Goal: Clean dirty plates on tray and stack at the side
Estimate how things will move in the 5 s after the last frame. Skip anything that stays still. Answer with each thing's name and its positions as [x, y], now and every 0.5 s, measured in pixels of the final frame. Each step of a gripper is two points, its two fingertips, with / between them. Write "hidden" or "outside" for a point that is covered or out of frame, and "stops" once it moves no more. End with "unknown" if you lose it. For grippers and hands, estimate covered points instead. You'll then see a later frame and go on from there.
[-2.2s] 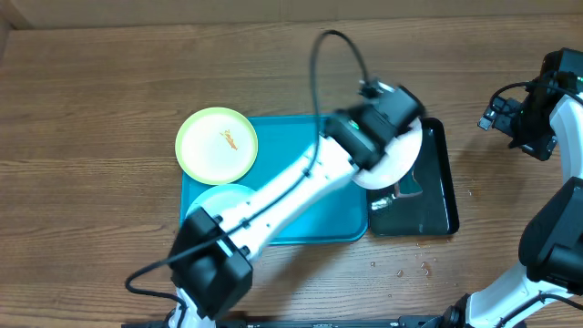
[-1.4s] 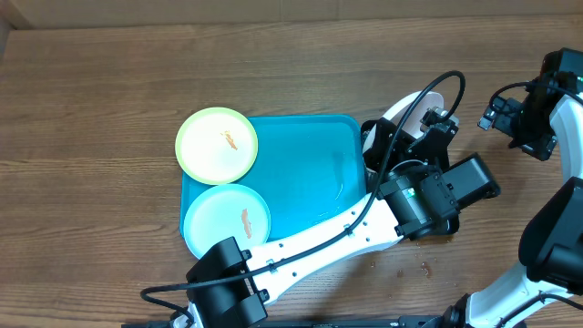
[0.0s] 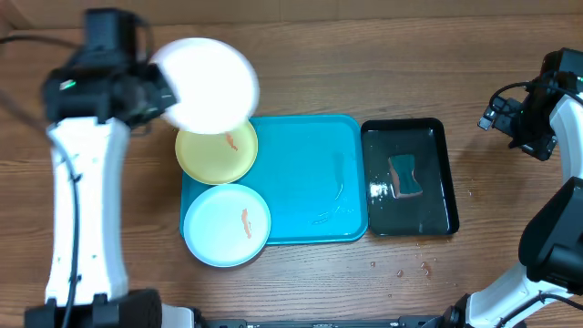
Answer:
white plate: [205, 86] [141, 106] [107, 126] [119, 145] [126, 152] [135, 150] [139, 159] stops
yellow plate: [217, 146] [217, 146] [217, 146] [217, 146] [217, 146] [217, 146] [218, 146] [218, 146] [218, 146] [226, 144] [234, 145]
robot's left gripper: [152, 102]/[152, 102] [65, 138]/[65, 138] [63, 151]/[63, 151] [80, 167]/[80, 167] [91, 174]/[91, 174] [101, 173]/[101, 173] [99, 183]/[119, 166] [138, 140]/[150, 133] [169, 150]/[181, 144] [178, 154]/[181, 153] [220, 149]/[220, 149]

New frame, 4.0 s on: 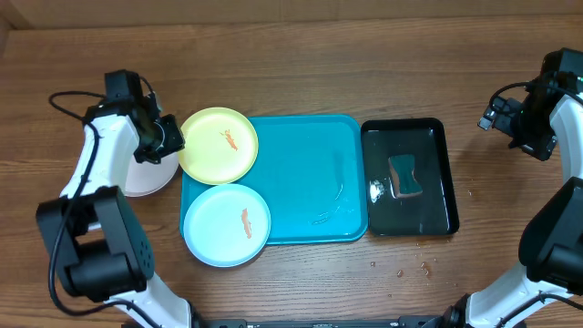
yellow plate: [218, 146] [226, 144] [234, 145] [237, 145] [237, 145] [237, 145] [241, 144] [247, 143] [278, 152] [312, 168] [308, 169]
robot's left gripper: [169, 150]/[181, 144] [178, 154]/[181, 153] [220, 149]/[220, 149] [224, 141]/[232, 139] [188, 138]/[201, 135] [192, 149]/[202, 147] [195, 152]/[200, 151] [207, 151]/[208, 151] [238, 154]/[239, 154] [271, 165]/[271, 165] [267, 166]/[267, 166]

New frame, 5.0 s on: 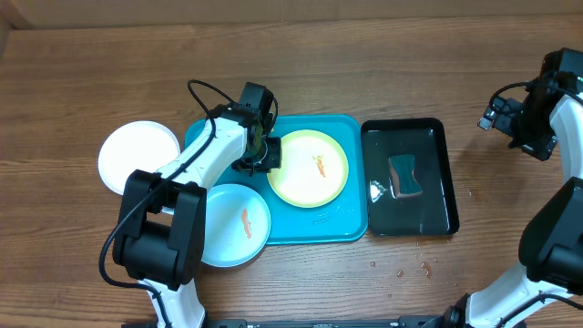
robot's right gripper: [483, 128]/[524, 149] [476, 118]/[514, 141] [433, 146]/[454, 163] [397, 172]/[425, 173] [395, 180]/[417, 179] [403, 184]/[411, 184] [401, 182]/[409, 182] [393, 181]/[416, 181] [395, 179]/[413, 180] [397, 173]/[411, 174] [399, 176]/[410, 177]

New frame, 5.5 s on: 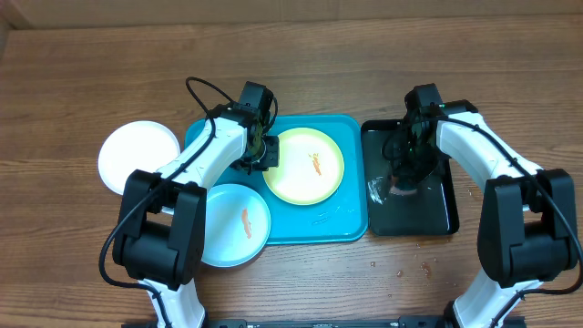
green sponge: [404, 176] [404, 176] [404, 176] [405, 174] [407, 170] [403, 164] [371, 159] [339, 155] [339, 158] [340, 162] [339, 166]
robot's left gripper: [262, 164]/[263, 164] [262, 160]/[264, 160] [261, 164]/[264, 164] [263, 163]/[263, 163] [266, 163]/[266, 163] [267, 164]/[268, 164] [268, 165]/[268, 165] [274, 167]/[274, 167] stops
robot's right gripper: [404, 177]/[405, 177] [404, 176]/[406, 177] [405, 176]/[405, 176] [406, 175]/[406, 175] [408, 175]/[408, 175] [410, 156]/[410, 156] [380, 137]/[380, 137] [339, 150]/[339, 150] [340, 160]/[340, 160] stops

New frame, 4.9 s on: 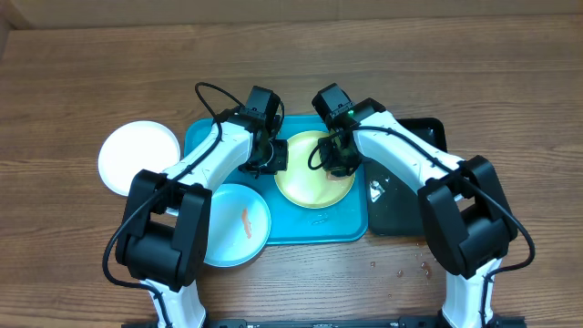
green sponge: [340, 165] [335, 168] [334, 164] [335, 154] [387, 167] [418, 177] stops
robot's right gripper: [340, 164]/[340, 164] [335, 169]/[335, 169] [316, 180]/[316, 180] [324, 154]/[324, 154] [405, 161]/[405, 161] [409, 174]/[428, 174] [415, 139]/[451, 143] [467, 137]/[503, 152] [471, 148]/[471, 148] [451, 156]/[451, 156] [455, 147]/[461, 151]

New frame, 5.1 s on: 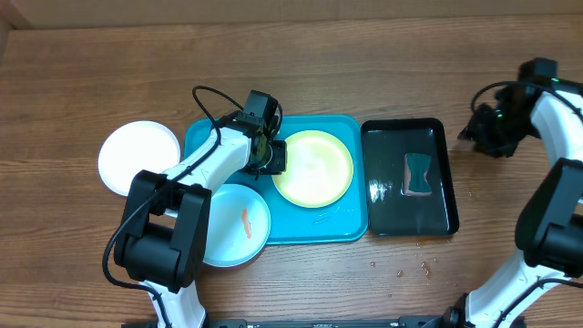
yellow plate: [312, 169] [312, 170] [332, 153] [353, 135] [384, 121] [404, 108] [378, 115] [320, 125] [250, 139] [181, 153] [111, 168]
robot's left gripper: [269, 167]/[279, 166] [272, 167]/[272, 167] [260, 124]/[260, 124] [299, 113]/[299, 113] [340, 108]/[340, 108] [373, 101]/[373, 101] [361, 116]/[361, 116] [278, 120]/[278, 120] [82, 146]/[82, 146] [58, 198]/[58, 198] [82, 201]/[82, 201]
robot's right gripper: [459, 138]/[474, 149] [464, 129]/[497, 155] stops

